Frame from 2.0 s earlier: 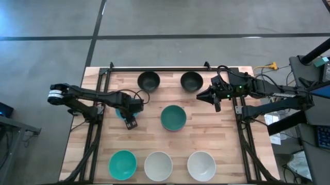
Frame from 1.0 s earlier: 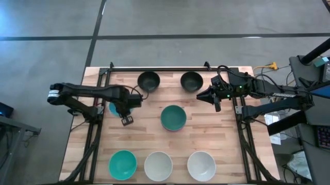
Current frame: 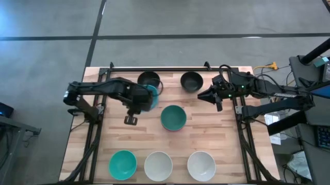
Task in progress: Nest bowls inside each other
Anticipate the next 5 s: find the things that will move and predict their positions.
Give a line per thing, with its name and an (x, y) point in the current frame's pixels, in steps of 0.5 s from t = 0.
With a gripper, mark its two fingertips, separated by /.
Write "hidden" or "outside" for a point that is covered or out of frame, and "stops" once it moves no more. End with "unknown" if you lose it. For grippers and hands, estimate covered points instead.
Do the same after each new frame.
blue bowl: (144, 98) (169, 104) (174, 108) (176, 111) (176, 113) (174, 115) stops
robot's left gripper: (142, 111)/(142, 111) (159, 112)/(159, 112) (161, 114)/(161, 114) (165, 118)/(165, 118) (164, 122)/(164, 122) (163, 124)/(163, 124) (165, 121)/(162, 124) (159, 113)/(158, 117) (151, 100)/(152, 104) (137, 92)/(138, 96) (136, 92)/(136, 96)
robot's right gripper: (197, 97)/(197, 96) (206, 97)/(205, 96) (208, 96)/(208, 95) (208, 99)/(208, 97) (208, 101)/(208, 100) (208, 101)/(208, 100) (208, 101)/(208, 100) (208, 100)/(207, 99) (198, 104)/(198, 102) (190, 84)/(191, 82) (197, 86)/(197, 83)

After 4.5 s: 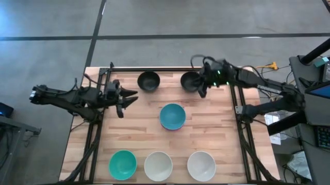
black bowl: (192, 82) (192, 82) (192, 82) (192, 82) (192, 82) (195, 81) (200, 70) (196, 76) (185, 97) (176, 106) (171, 111)
robot's right gripper: (190, 84)/(191, 82) (197, 86)/(197, 83) (193, 88)/(193, 85) (190, 92)/(190, 89) (189, 93)/(190, 91) (191, 91)/(191, 91) (196, 81)/(196, 81) (196, 79)/(196, 79) (193, 110)/(193, 110) (187, 118)/(187, 118) (181, 123)/(181, 123)

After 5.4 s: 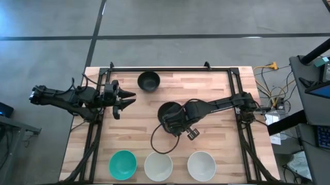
robot's left gripper: (135, 94)/(136, 98) (135, 94)/(136, 99) (135, 94)/(136, 99) (135, 94)/(136, 99) (135, 94)/(135, 99) (137, 91)/(137, 95) (138, 87)/(139, 91) (147, 88)/(148, 90) (150, 82)/(150, 86) (146, 86)/(145, 90) (145, 88)/(144, 92)
robot's right gripper: (180, 126)/(180, 125) (181, 126)/(181, 126) (181, 126)/(181, 126) (183, 127)/(181, 125) (177, 122)/(176, 120) (181, 103)/(181, 101) (181, 100)/(181, 98) (180, 102)/(179, 100) (181, 102)/(181, 101) stops

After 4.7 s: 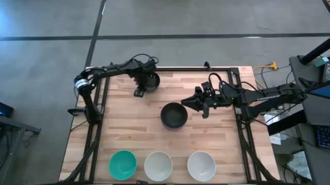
black bowl: (148, 82) (147, 81) (145, 80) (141, 75) (133, 66) (131, 63) (151, 87) (161, 98) (169, 106) (177, 114) (174, 114)
robot's left gripper: (146, 87)/(145, 91) (144, 88)/(144, 90) (144, 89)/(144, 89) (141, 86)/(141, 86) (132, 79)/(132, 79) (131, 77)/(131, 77) (143, 96)/(143, 96) (152, 106)/(152, 106) (167, 116)/(167, 116) (165, 118)/(165, 118) (161, 120)/(161, 120)
robot's right gripper: (181, 102)/(181, 101) (182, 105)/(182, 104) (182, 105)/(182, 104) (182, 107)/(182, 105) (182, 107)/(182, 106) (182, 107)/(182, 106) (185, 106)/(184, 105) (188, 106)/(187, 104) (197, 114)/(196, 113) (200, 118)/(199, 117) (200, 119)/(199, 117)

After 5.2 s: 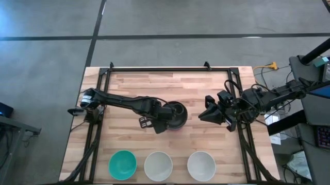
robot's left gripper: (162, 120)/(162, 120) (163, 119)/(163, 119) (162, 118)/(162, 118) (163, 117)/(163, 117) (164, 117)/(163, 117) (165, 113)/(161, 115) (166, 108)/(165, 112) (168, 112)/(168, 112) (169, 116)/(169, 116) (172, 116)/(172, 116) (165, 105)/(165, 105)
robot's right gripper: (200, 119)/(199, 117) (200, 119)/(199, 117) (200, 117)/(198, 116) (200, 118)/(198, 116) (199, 118)/(198, 117) (199, 118)/(198, 116) (194, 118)/(193, 117) (183, 122)/(182, 121) (184, 115)/(185, 114) (184, 114)/(184, 113) (188, 110)/(188, 109)

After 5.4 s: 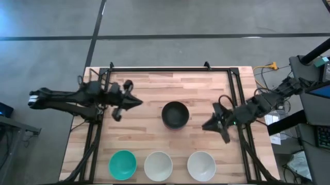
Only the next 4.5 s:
robot's left gripper: (142, 102)/(142, 102) (135, 104)/(135, 104) (141, 108)/(141, 108) (142, 110)/(142, 110) stops
robot's right gripper: (202, 129)/(202, 127) (208, 157)/(208, 155) (203, 163)/(203, 159) (203, 157)/(205, 154) (204, 156)/(207, 153) (206, 154)/(208, 151) (207, 157)/(209, 154) (207, 158)/(208, 156) (209, 158)/(209, 158) (211, 161)/(211, 161)

